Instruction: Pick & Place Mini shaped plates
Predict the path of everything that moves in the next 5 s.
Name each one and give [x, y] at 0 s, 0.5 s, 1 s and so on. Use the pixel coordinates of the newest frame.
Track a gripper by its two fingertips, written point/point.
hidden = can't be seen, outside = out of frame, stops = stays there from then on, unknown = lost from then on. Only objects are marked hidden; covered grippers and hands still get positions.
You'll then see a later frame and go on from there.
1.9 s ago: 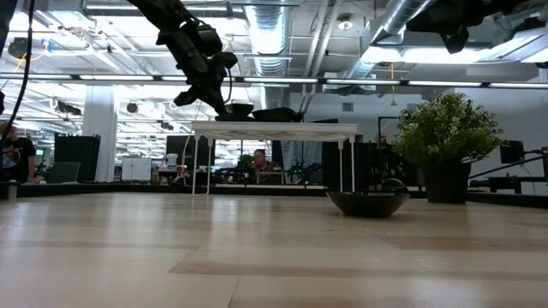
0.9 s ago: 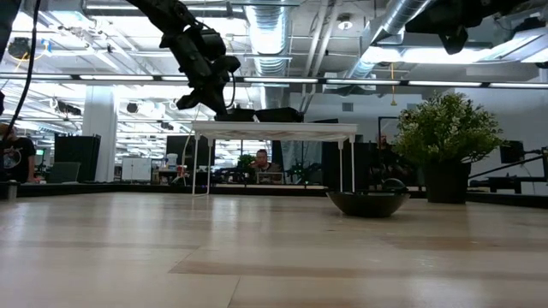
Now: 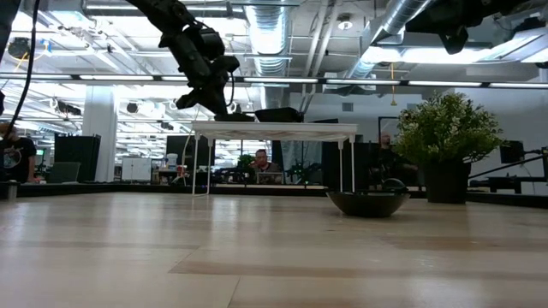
robot's left gripper: [219, 143]/[222, 141] [212, 121]/[217, 116] [229, 84]/[233, 79] [250, 62]/[253, 55] [219, 60]/[220, 53] [185, 89]/[186, 82] [174, 95]/[174, 88] [174, 94]/[175, 86] stops
robot's right gripper: [403, 28]/[403, 28] [402, 28]/[402, 28] [402, 28]/[402, 28] [402, 28]/[402, 28] [398, 35]/[398, 35] [373, 64]/[373, 64] [354, 102]/[354, 102] [367, 134]/[368, 139] [376, 131]/[378, 140] [384, 138]/[387, 146] [382, 180]/[386, 185]

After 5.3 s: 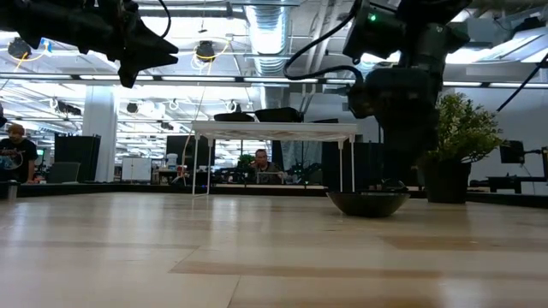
small black plate: [368, 204] [368, 204] [367, 204] [362, 204] [359, 204] [359, 204] [349, 189] [333, 162] [305, 129] [283, 102] [274, 86]
robot's left gripper: [175, 90]/[175, 83] [175, 90]/[175, 83] [175, 90]/[175, 83] [175, 89]/[175, 82] [176, 88]/[176, 81] [176, 87]/[176, 80] [176, 87]/[176, 80] [176, 86]/[176, 79] [181, 96]/[180, 88] [187, 112]/[187, 95] [195, 108]/[198, 95]
robot's right gripper: [382, 179]/[386, 185] [391, 183]/[396, 188] [377, 194]/[382, 199] [375, 201]/[379, 206] [358, 202]/[363, 208] [356, 202]/[358, 204] [357, 202]/[357, 202] [339, 160]/[339, 160] [300, 111]/[300, 111] [293, 96]/[293, 96] [286, 79]/[286, 79]

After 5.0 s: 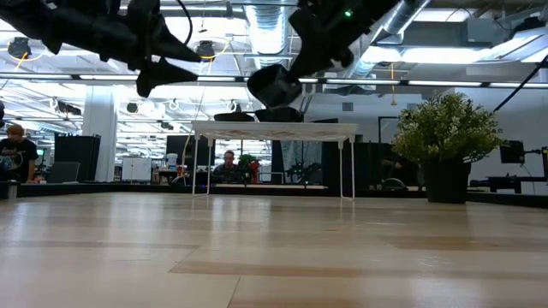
small black plate: [274, 86] [250, 86] [231, 87] [227, 89] [224, 88] [221, 87] [219, 87] [218, 84] [218, 79] [218, 76] [218, 74]
robot's left gripper: [195, 108]/[198, 95] [198, 108]/[203, 98] [198, 120]/[206, 112] [198, 117]/[206, 109] [199, 116]/[205, 109] [199, 116]/[205, 109] [199, 115]/[206, 108] [203, 110]/[205, 107] stops
robot's right gripper: [286, 79]/[286, 79] [257, 73]/[257, 73] [243, 75]/[243, 75] [237, 74]/[237, 74] [234, 71]/[234, 71] [231, 71]/[231, 71] [229, 70]/[229, 70] [228, 70]/[228, 70] [225, 66]/[225, 66] [222, 68]/[225, 66] [220, 68]/[226, 64]

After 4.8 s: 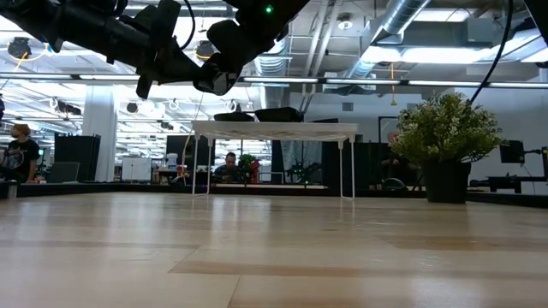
small black plate: [218, 74] [218, 74] [218, 75] [217, 77] [220, 60] [222, 43] [218, 53] [217, 71] [224, 87] [231, 102] [236, 113]
robot's left gripper: [205, 106]/[205, 106] [205, 107]/[205, 107] [204, 109]/[204, 109] [202, 113]/[202, 113] [208, 97]/[208, 97] [212, 78]/[212, 78] [210, 89]/[210, 89] [209, 102]/[209, 102] [221, 125]/[221, 125] [219, 131]/[219, 131] [219, 139]/[219, 139]
robot's right gripper: [220, 67]/[225, 64] [223, 71]/[232, 66] [231, 69]/[243, 61] [249, 51]/[259, 45] [305, 94]/[306, 93] [310, 103]/[310, 103] [310, 83]/[310, 83] [320, 61]/[320, 61] [345, 42]/[345, 42] [351, 40]/[351, 40] [349, 34]/[349, 34]

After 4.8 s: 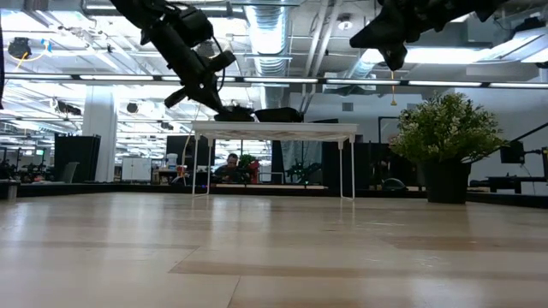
robot's left gripper: [220, 136]/[220, 136] [220, 138]/[220, 137] [216, 132]/[221, 129] [212, 113]/[217, 109] [226, 91]/[230, 86] [237, 77]/[240, 71] [245, 59]/[247, 52] [202, 39]/[202, 31] [166, 49]/[165, 41] [163, 65]/[162, 58] [158, 65]/[156, 57]
robot's right gripper: [351, 39]/[351, 39] [349, 34]/[349, 34] [349, 34]/[349, 34] [348, 32]/[348, 32] [350, 36]/[350, 36] [350, 36]/[350, 36] [350, 38]/[350, 38] [368, 20]/[368, 20] [379, 4]/[379, 4] [383, 1]/[383, 1] outside

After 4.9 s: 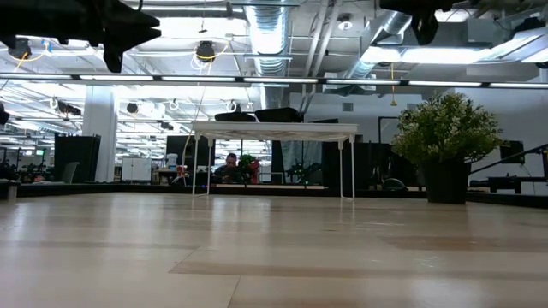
robot's left gripper: [159, 64]/[158, 57] [144, 59]/[142, 51] [140, 61]/[139, 54] [138, 64]/[136, 57] [145, 74]/[144, 67] [151, 95]/[150, 88] stops
robot's right gripper: outside outside [394, 10]/[394, 10] outside [431, 27]/[431, 27] [421, 50]/[421, 50] [430, 59]/[430, 59] stops

